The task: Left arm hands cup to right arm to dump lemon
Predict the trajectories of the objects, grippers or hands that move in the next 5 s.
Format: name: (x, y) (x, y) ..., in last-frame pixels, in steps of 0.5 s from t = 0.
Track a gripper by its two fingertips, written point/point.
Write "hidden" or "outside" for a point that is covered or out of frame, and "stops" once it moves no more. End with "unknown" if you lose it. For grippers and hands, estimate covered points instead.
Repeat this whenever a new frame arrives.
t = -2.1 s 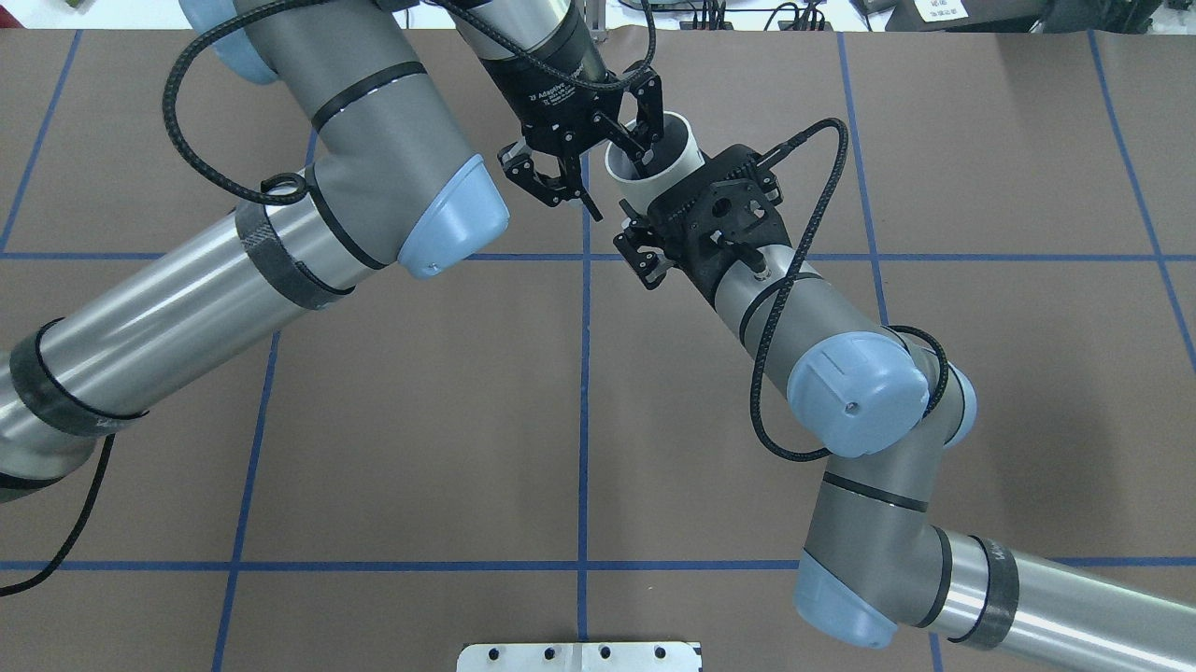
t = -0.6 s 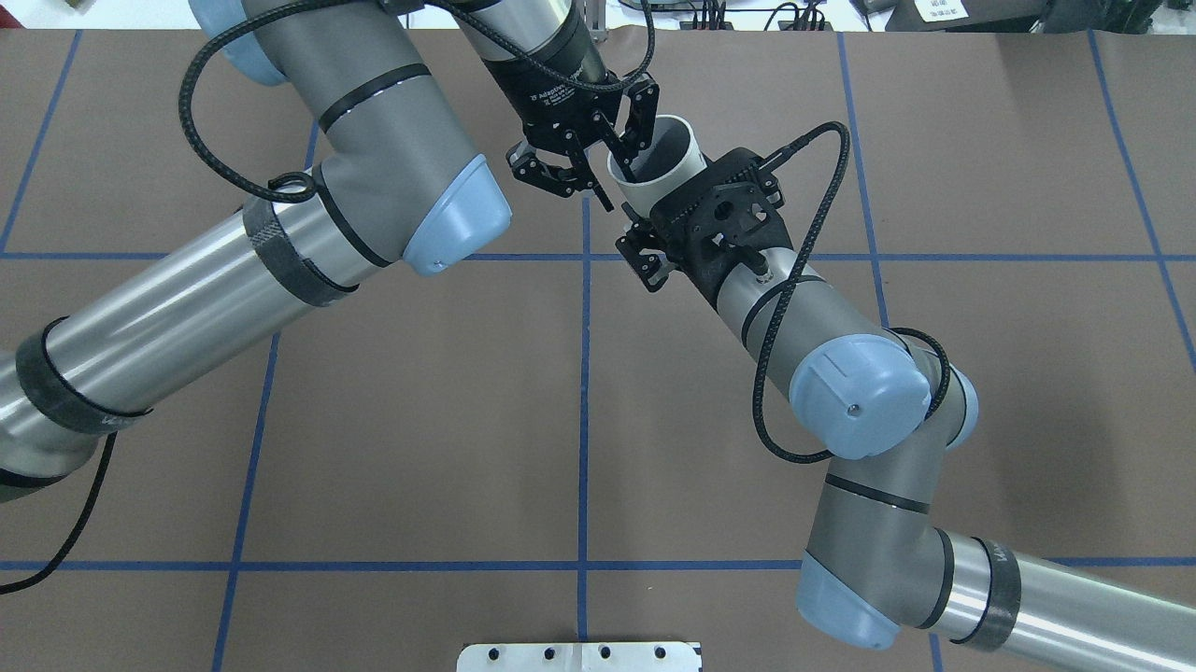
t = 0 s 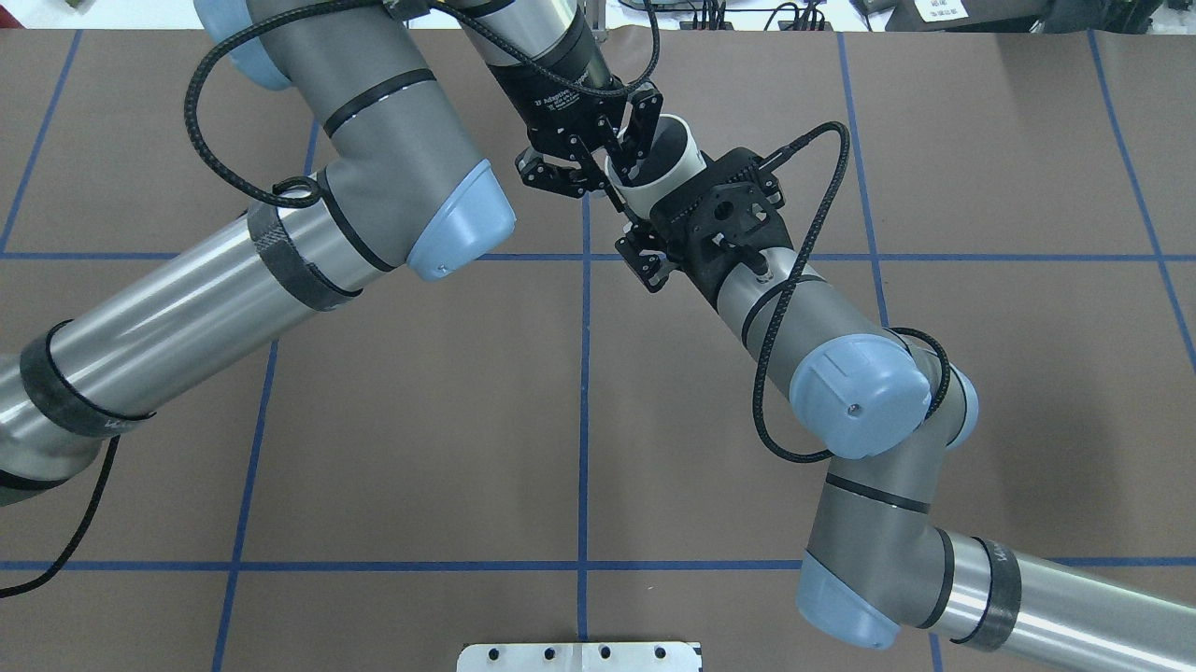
white mug: (662, 172) (663, 172) (659, 164) (635, 124) (588, 67) (456, 41) (331, 70) (170, 185) (119, 244) (85, 284) (87, 294)
robot's left gripper: (617, 203)/(630, 195) (621, 202)/(626, 199) (613, 185)/(618, 183) (589, 139)/(593, 136) (543, 78)/(547, 75) (403, 48)/(407, 45) (277, 75)/(281, 73) (107, 192)/(112, 192) (31, 282)/(36, 282) (23, 303)/(27, 301) (29, 311)/(33, 309)
robot's right gripper: (629, 207)/(694, 161) (628, 211)/(701, 160) (630, 210)/(702, 159) (632, 212)/(703, 162) (636, 210)/(708, 159) (698, 146)/(769, 99) (808, 127)/(879, 88) (923, 123)/(997, 95) (962, 144)/(1036, 119) (970, 149)/(1045, 126) (974, 156)/(1048, 134)

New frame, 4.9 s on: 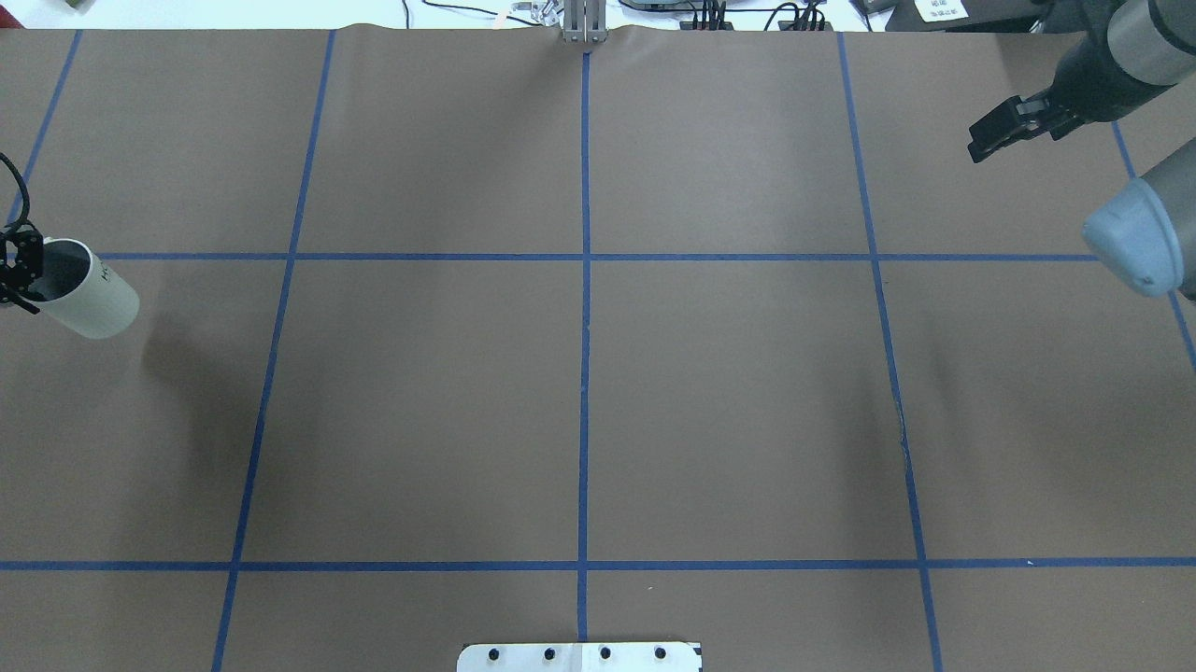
white mug: (82, 287) (99, 315) (107, 345) stops
robot's left gripper: (27, 308)/(31, 305) (52, 337)/(55, 334) (50, 358)/(75, 343) outside/(61, 314) outside outside outside outside outside outside outside
robot's right gripper: (973, 154)/(1047, 133) (977, 159)/(1050, 137) (978, 160)/(1052, 139) (1020, 156)/(1097, 135) (1168, 176)/outside outside outside outside outside outside outside

